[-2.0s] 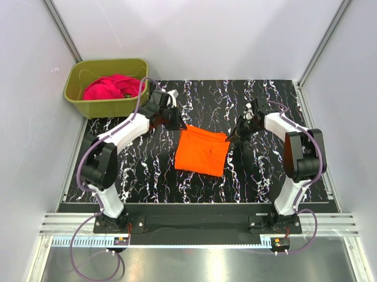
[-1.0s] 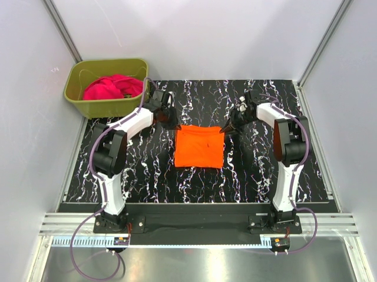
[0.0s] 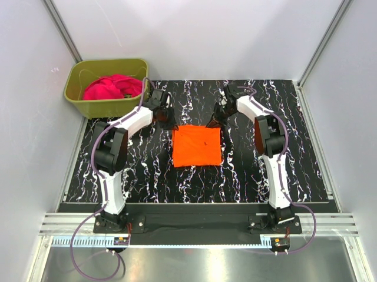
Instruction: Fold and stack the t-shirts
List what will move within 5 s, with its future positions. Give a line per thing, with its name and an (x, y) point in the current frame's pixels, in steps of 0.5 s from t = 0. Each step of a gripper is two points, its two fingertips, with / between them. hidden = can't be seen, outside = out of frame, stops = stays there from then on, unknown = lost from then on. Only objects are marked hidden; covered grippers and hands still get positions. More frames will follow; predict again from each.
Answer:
folded orange t-shirt: (197, 146) (191, 151) (185, 162) (184, 164) (184, 164) (184, 164) (185, 164) (188, 163) stops
robot's left gripper: (177, 128)/(177, 128) (177, 127)/(178, 127) (169, 129)/(180, 129) (202, 157)/(212, 158) (198, 160)/(205, 161) (200, 161)/(200, 161) (200, 156)/(200, 156) (202, 153)/(202, 153) (206, 154)/(206, 154) (203, 152)/(210, 153) (199, 148)/(207, 149)
robot's right gripper: (207, 128)/(207, 129) (211, 144)/(211, 144) (205, 168)/(206, 169) (219, 159)/(225, 164) (221, 165)/(226, 169) (219, 165)/(221, 167) (204, 160)/(204, 160) (201, 161)/(201, 161) (201, 160)/(201, 160) (209, 158)/(209, 159) (214, 139)/(218, 142)

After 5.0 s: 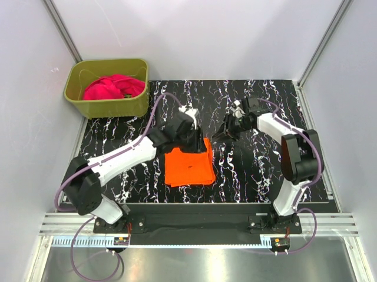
folded orange t-shirt: (190, 162) (190, 162) (190, 162) (190, 162) (190, 162) (190, 162) (187, 149) (181, 143) stops
robot's left gripper: (200, 150)/(207, 151) (212, 163)/(215, 163) (214, 172)/(216, 172) (216, 186)/(218, 187) (168, 143)/(178, 141) (157, 152)/(168, 148) (155, 158)/(166, 153) (166, 148)/(173, 145) (183, 127)/(186, 125) (179, 126)/(185, 123) (157, 142)/(166, 136)
robot's right gripper: (213, 139)/(217, 142) (204, 144)/(204, 144) (203, 146)/(203, 146) (203, 145)/(203, 145) (212, 140)/(223, 147) (211, 193)/(211, 193) (213, 156)/(213, 156) (209, 133)/(217, 137) (195, 129)/(195, 129) (206, 125)/(207, 127) (201, 153)/(210, 162)

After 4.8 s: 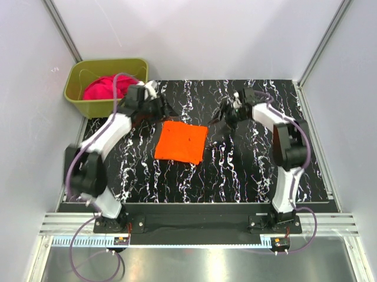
folded orange t-shirt: (181, 143) (181, 143) (181, 143) (182, 144) (183, 146) (181, 146) (184, 145) (204, 142) (246, 113) (262, 101) (275, 95)
robot's left gripper: (168, 120)/(178, 116) (151, 165)/(161, 155) (156, 160)/(162, 152) (158, 156)/(158, 156) (152, 161)/(159, 154) (148, 163)/(157, 157) (150, 161)/(158, 155) (151, 157)/(159, 152) (155, 151)/(163, 146) (160, 149)/(167, 145) (166, 145)/(173, 141)
robot's right gripper: (208, 126)/(216, 134) (198, 167)/(204, 174) (195, 160)/(199, 167) (200, 164)/(200, 164) (203, 161)/(213, 169) (200, 141)/(208, 145) (204, 140)/(205, 141) (227, 138)/(227, 138) (266, 106)/(266, 106) (280, 96)/(280, 96) (293, 88)/(293, 88)

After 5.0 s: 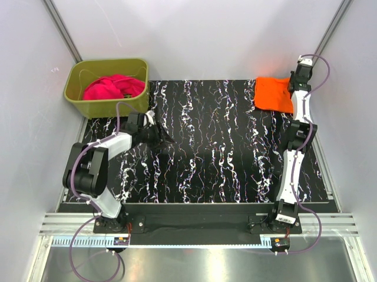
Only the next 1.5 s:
robot's left gripper: (168, 146)/(174, 142) (174, 144)/(181, 140) (176, 145)/(184, 141) (172, 168)/(180, 162)
robot's right gripper: (294, 86)/(294, 86) (294, 80)/(296, 80) (285, 89)/(301, 93) (248, 110)/(259, 121)

